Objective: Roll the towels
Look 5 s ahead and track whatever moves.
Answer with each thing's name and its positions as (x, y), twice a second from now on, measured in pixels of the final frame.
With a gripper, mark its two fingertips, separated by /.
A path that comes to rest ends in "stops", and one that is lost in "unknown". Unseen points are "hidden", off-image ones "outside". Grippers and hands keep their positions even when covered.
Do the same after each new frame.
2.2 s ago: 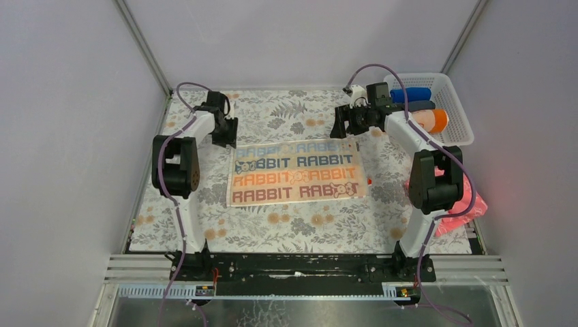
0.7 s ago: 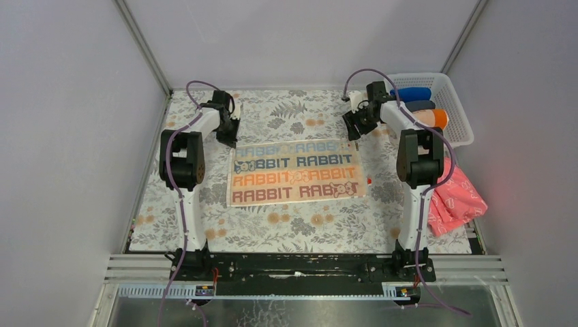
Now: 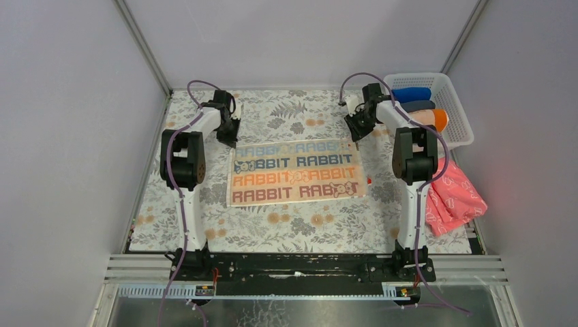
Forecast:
rabbit-print towel: (297, 173) (297, 166) (298, 157) (298, 160) (298, 168) (297, 171) stops
robot's left gripper: (229, 146)/(231, 147) (228, 145)/(229, 145) (227, 130)/(229, 130) (225, 140)/(226, 140) (226, 156)/(227, 156) (226, 171)/(227, 171) (228, 178)/(230, 177) (219, 184)/(234, 179) (217, 197)/(229, 185) (223, 191)/(231, 182) (228, 186)/(234, 180)
robot's right gripper: (353, 141)/(356, 138) (356, 136)/(356, 136) (359, 120)/(359, 120) (362, 128)/(362, 128) (367, 143)/(367, 143) (366, 158)/(366, 158) (366, 161)/(367, 161) (365, 166)/(379, 167) (364, 166)/(381, 169) (358, 169)/(372, 172) (356, 169)/(371, 172)

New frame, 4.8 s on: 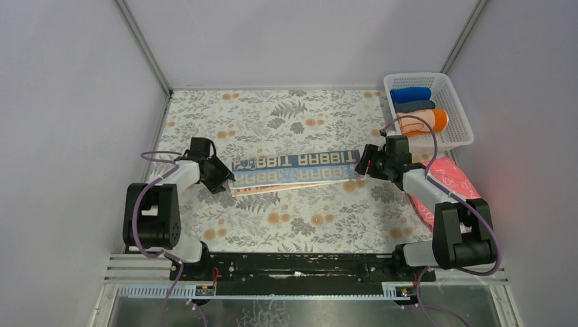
robot's left gripper: (225, 187)/(233, 179) (228, 180)/(233, 176) (234, 184)/(237, 181) (236, 184)/(237, 183) (236, 184)/(236, 183) (233, 187)/(234, 186) (234, 199)/(235, 199) (224, 200)/(234, 190) (229, 175)/(234, 171) (230, 179)/(233, 176) (219, 176)/(233, 165)
robot's right gripper: (356, 168)/(371, 171) (356, 170)/(371, 173) (357, 170)/(371, 173) (361, 173)/(370, 175) (366, 176)/(366, 176) (371, 172)/(371, 172) (370, 173)/(370, 173) (366, 168)/(375, 170) (346, 142)/(354, 144) (348, 145)/(354, 148) (359, 147)/(368, 149)

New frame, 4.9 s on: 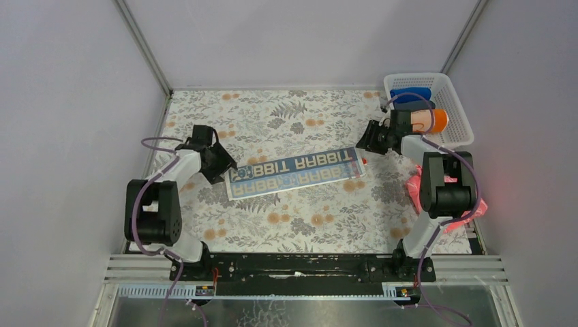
rabbit-print towel: (295, 173) (295, 173) (298, 173) (309, 170) (316, 167) (308, 168) (304, 168) stops
robot's left gripper: (222, 178)/(234, 168) (206, 176)/(224, 165) (204, 175)/(223, 165) (207, 178)/(226, 168) (230, 181)/(247, 169) (256, 182)/(266, 174) (265, 181)/(268, 178) (266, 181)/(269, 179) (267, 181)/(269, 179) (265, 182)/(269, 179) (248, 180)/(260, 171)
robot's right gripper: (356, 146)/(365, 148) (353, 159)/(363, 159) (354, 161)/(358, 160) (386, 155)/(386, 155) (349, 146)/(349, 146) (310, 159)/(310, 159) (288, 161)/(288, 161) (280, 165)/(280, 165) (276, 163)/(276, 163) (271, 170)/(277, 170) (288, 159)/(297, 158)

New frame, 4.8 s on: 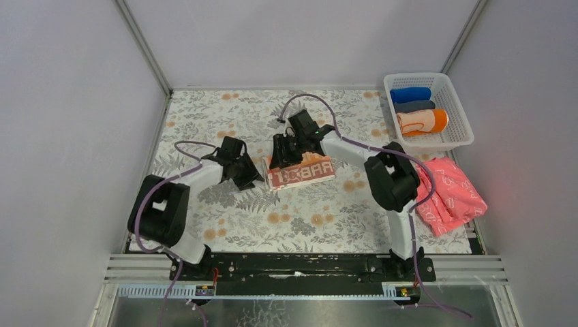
rabbit-print towel: (301, 170) (299, 169) (298, 169) (296, 170) (293, 171) (290, 174) (286, 177) (283, 178) (281, 176) stops
robot's left gripper: (255, 185)/(263, 179) (268, 165)/(280, 158) (268, 180)/(274, 175) (265, 170)/(274, 162) (263, 170)/(269, 164) (264, 161)/(272, 154) (277, 150)/(294, 149) (263, 148)/(279, 143) (258, 169)/(271, 165) (263, 154)/(280, 151) (262, 172)/(274, 167)
robot's right gripper: (271, 167)/(280, 166) (311, 157)/(318, 160) (319, 166)/(324, 172) (320, 149)/(324, 154) (307, 148)/(312, 153) (315, 162)/(322, 167) (298, 204)/(308, 203) (308, 192)/(319, 188) (308, 195)/(315, 192) (291, 203)/(300, 198) (288, 192)/(295, 187)

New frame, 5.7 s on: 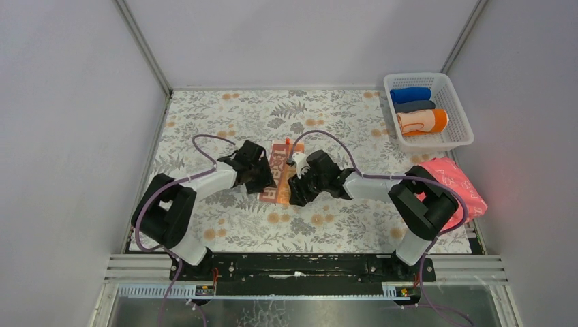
robot's left gripper: (262, 189)/(274, 185) (261, 186)/(273, 180) (265, 192)/(273, 189) (265, 192)/(272, 189) (265, 192)/(272, 189) (255, 190)/(266, 183) (241, 198)/(254, 187) (243, 213)/(255, 201) (253, 209)/(265, 197) (257, 205)/(267, 193) (260, 204)/(267, 193)
robot's right gripper: (290, 202)/(297, 195) (281, 199)/(285, 189) (279, 206)/(282, 196) (284, 207)/(288, 195) (287, 204)/(288, 198) (283, 204)/(283, 204) (282, 207)/(282, 207) (283, 207)/(283, 207) (283, 208)/(283, 208) (283, 207)/(284, 207) (281, 201)/(287, 196)

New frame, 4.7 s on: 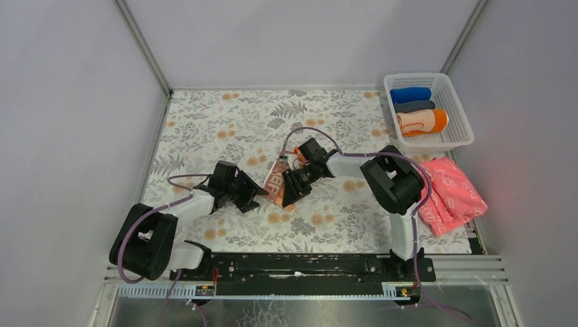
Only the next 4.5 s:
robot's right gripper: (283, 206)/(287, 204) (279, 200)/(285, 192) (282, 208)/(287, 198) (281, 208)/(281, 208) (285, 204)/(286, 203) (288, 196)/(294, 189) (280, 207)/(285, 198) (285, 205)/(290, 196) (286, 209)/(289, 200) (282, 204)/(282, 204)

